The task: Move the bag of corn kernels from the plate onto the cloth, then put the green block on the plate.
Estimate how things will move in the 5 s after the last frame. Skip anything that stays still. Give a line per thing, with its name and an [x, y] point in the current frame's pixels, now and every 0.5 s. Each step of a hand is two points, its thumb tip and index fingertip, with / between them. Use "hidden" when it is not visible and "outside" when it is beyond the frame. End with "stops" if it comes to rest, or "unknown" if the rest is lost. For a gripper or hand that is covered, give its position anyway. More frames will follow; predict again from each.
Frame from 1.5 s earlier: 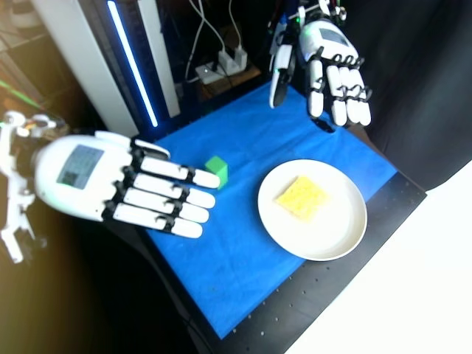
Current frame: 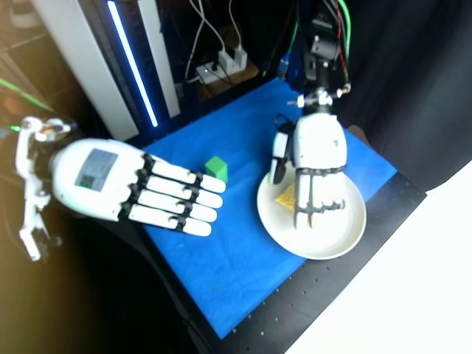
bag of yellow corn kernels: [302, 197] [302, 169] [302, 142] [283, 124] [259, 130] [246, 136] stops
white round plate: [311, 209] [309, 202] [306, 195] stops
left robot hand: [170, 167]/[224, 187] [172, 166]/[225, 188] [174, 166]/[225, 188] [176, 165]/[227, 184] [178, 162]/[229, 176] [184, 154]/[232, 161] [205, 158]/[255, 157] [212, 162]/[234, 164] [232, 138]/[255, 138] [250, 133]/[277, 133] [265, 142]/[301, 142]
right robot hand: [274, 182]/[302, 228] [279, 162]/[302, 192] [284, 142]/[302, 157] [268, 121]/[280, 134] [251, 112]/[273, 134] [257, 89]/[311, 119] [269, 90]/[324, 112] [270, 91]/[323, 112] [271, 90]/[325, 112] [273, 91]/[325, 113] [275, 94]/[326, 114]

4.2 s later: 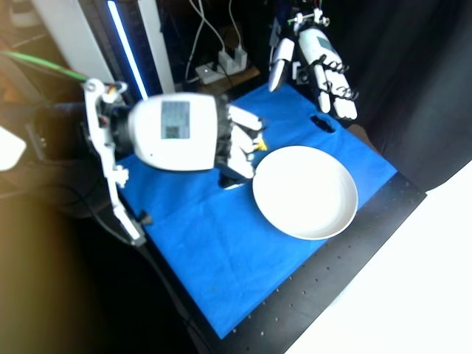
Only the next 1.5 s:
left robot hand: [240, 128]/[263, 128] [256, 137]/[287, 136] [271, 145]/[310, 145] [286, 153]/[334, 154]

